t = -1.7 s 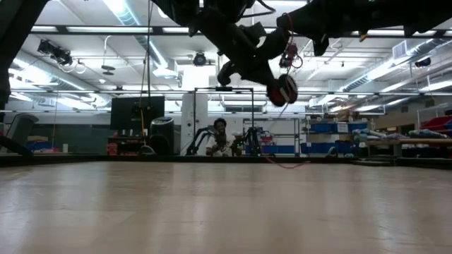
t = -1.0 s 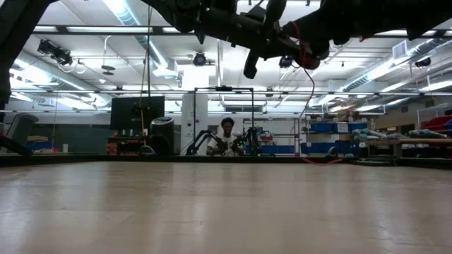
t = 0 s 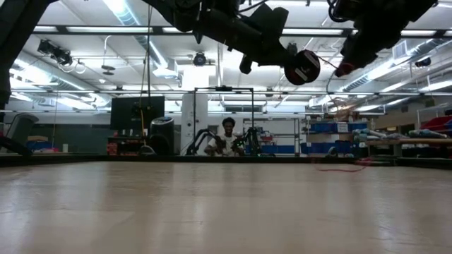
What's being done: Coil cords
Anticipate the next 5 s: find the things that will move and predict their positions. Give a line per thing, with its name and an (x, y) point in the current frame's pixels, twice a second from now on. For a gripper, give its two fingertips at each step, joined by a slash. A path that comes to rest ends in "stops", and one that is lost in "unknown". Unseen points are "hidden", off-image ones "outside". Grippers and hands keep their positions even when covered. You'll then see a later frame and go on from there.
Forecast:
black wire spool: (302, 67) (298, 73) (293, 80) (301, 53) (304, 40) (297, 45) (295, 47) (296, 48) (274, 78) (233, 114) (239, 111)
red cord: (338, 119) (333, 134) (328, 150) (324, 142) (321, 137) (319, 138) (318, 138) (318, 142) (325, 143) (305, 105) (308, 73)
robot's left gripper: (294, 63)/(294, 62) (291, 66)/(291, 66) (286, 75)/(286, 75) (289, 45)/(289, 45) (297, 40)/(297, 40) (290, 42)/(290, 42) (287, 44)/(287, 44) (287, 44)/(287, 44) (274, 68)/(274, 68) (222, 113)/(222, 113) (235, 103)/(235, 103)
robot's right gripper: (344, 68)/(338, 75) (363, 83)/(357, 90) (324, 106)/(323, 110) (330, 110)/(328, 119) (315, 108)/(314, 115) (306, 97)/(305, 102) (316, 116)/(314, 119) (321, 131)/(320, 131) (325, 125)/(325, 125) (319, 79)/(320, 79) (321, 25)/(321, 25)

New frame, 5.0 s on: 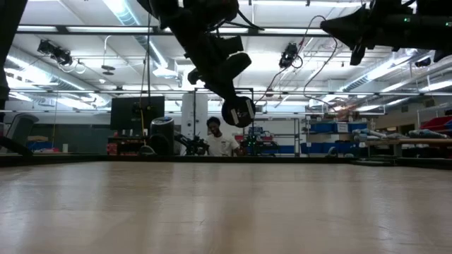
black wire spool: (239, 111) (263, 86) (284, 61) (295, 51) (299, 48) (299, 49) (298, 50) (298, 36) (300, 23) stops
red cord: (308, 73) (295, 70) (287, 82) (296, 102) (313, 109) (315, 119) (304, 132) (295, 130) (297, 123) (298, 120) (304, 122)
robot's left gripper: (235, 103)/(235, 103) (261, 89)/(261, 89) (272, 60)/(272, 60) (291, 45)/(291, 45) (292, 46)/(292, 46) (291, 47)/(291, 47) (291, 45)/(292, 45) (290, 33)/(290, 32) (292, 20)/(292, 20) stops
robot's right gripper: (321, 25)/(321, 25) (315, 13)/(315, 13) (287, 19)/(287, 19) (283, 41)/(283, 41) (295, 60)/(292, 63) (344, 63)/(340, 71) (312, 82)/(313, 84) (300, 78)/(301, 82) (295, 63)/(295, 67) (291, 56)/(292, 60) (291, 64)/(291, 64)

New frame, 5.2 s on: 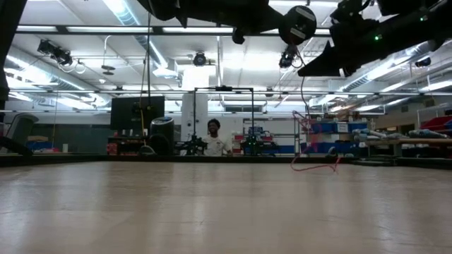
black wire spool: (297, 25) (282, 54) (274, 59) (267, 65) (277, 62) (286, 59) (286, 62) (283, 65) stops
red cord: (308, 124) (314, 109) (301, 123) (287, 138) (294, 141) (300, 145) stops
robot's left gripper: (290, 23)/(290, 23) (275, 51)/(275, 51) (268, 56)/(269, 56) (259, 61)/(259, 61) (267, 63)/(267, 63) (282, 57)/(282, 57) (272, 72)/(272, 71) stops
robot's right gripper: (298, 73)/(298, 73) (299, 46)/(299, 46) (278, 33)/(279, 34) (283, 47)/(284, 50) (296, 84)/(296, 84) (314, 103)/(311, 104) (301, 81)/(298, 84) (295, 67)/(293, 69) (304, 83)/(302, 85) (298, 77)/(296, 78) (291, 66)/(290, 67)

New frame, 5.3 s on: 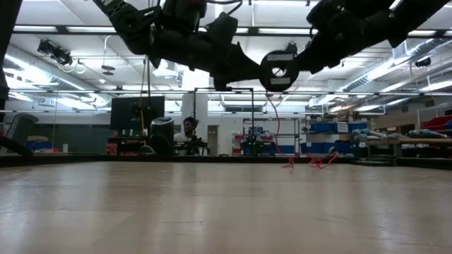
black wire spool: (279, 71) (287, 65) (288, 53) (283, 51) (279, 56) (278, 62) (285, 48) (295, 28) (300, 18) (296, 27) (273, 60)
red cord: (300, 147) (301, 145) (299, 143) (296, 142) (294, 144) (293, 144) (295, 140) (299, 134) (301, 131) (305, 128) (319, 116)
robot's left gripper: (269, 72)/(269, 72) (260, 70)/(264, 64) (258, 44)/(262, 36) (271, 43)/(275, 33) (275, 49)/(277, 44) (272, 59)/(272, 59) (284, 36)/(284, 36) (292, 14)/(292, 14) (292, 15)/(292, 15) (291, 18)/(291, 18) (265, 61)/(265, 61)
robot's right gripper: (283, 68)/(283, 68) (288, 67)/(288, 67) (296, 51)/(296, 51) (285, 51)/(285, 51) (285, 46)/(285, 47) (306, 55)/(305, 56) (311, 103)/(310, 104) (307, 128)/(306, 127) (307, 131)/(307, 131) (312, 134)/(312, 134) (327, 97)/(327, 97)

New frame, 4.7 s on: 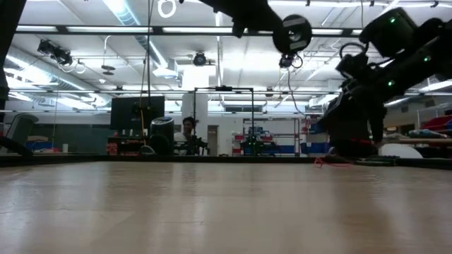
black wire spool: (292, 34) (260, 78) (291, 90) (296, 66) (317, 16) (319, 15) (315, 32) (309, 53) (300, 75) (295, 85) (286, 78)
red cord: (308, 127) (326, 109) (315, 74) (312, 81) (323, 92) (318, 88) (316, 88) (315, 90) (320, 81) (321, 81) (334, 94)
robot's left gripper: (286, 28)/(286, 28) (258, 71)/(258, 71) (284, 83)/(284, 83) (289, 62)/(289, 62) (307, 18)/(308, 18) (312, 12)/(312, 12) (307, 27)/(307, 27) (303, 47)/(303, 47) (295, 68)/(295, 68) (290, 78)/(290, 78) (282, 67)/(282, 67)
robot's right gripper: (318, 124)/(318, 124) (328, 67)/(328, 67) (320, 10)/(320, 10) (303, 11)/(303, 11) (307, 40)/(307, 40) (309, 42)/(309, 42) (308, 35)/(308, 35) (307, 36)/(307, 36) (316, 29)/(316, 29) (321, 27)/(321, 27) (360, 72)/(360, 72)

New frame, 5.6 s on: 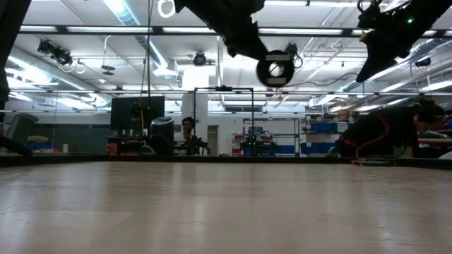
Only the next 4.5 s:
black wire spool: (275, 68) (286, 41) (297, 14) (298, 14) (299, 14) (300, 13) (273, 50) (264, 73) (266, 86) (267, 97)
red cord: (350, 109) (330, 113) (311, 116) (313, 116) (316, 116) (319, 116) (326, 114) (328, 110) (326, 106) (325, 102)
robot's left gripper: (272, 61)/(273, 61) (256, 62)/(256, 62) (290, 8)/(290, 8) outside outside (293, 4)/(293, 4) (270, 45)/(270, 45) (252, 66)/(252, 66) (253, 69)/(253, 69) (264, 95)/(264, 95)
robot's right gripper: (358, 80)/(359, 80) (347, 77)/(348, 80) (314, 62)/(311, 68) (306, 90)/(303, 92) (302, 88)/(301, 88) (312, 104)/(312, 104) (329, 81)/(329, 81) (334, 64)/(334, 64) (328, 46)/(328, 46) (313, 28)/(313, 28)

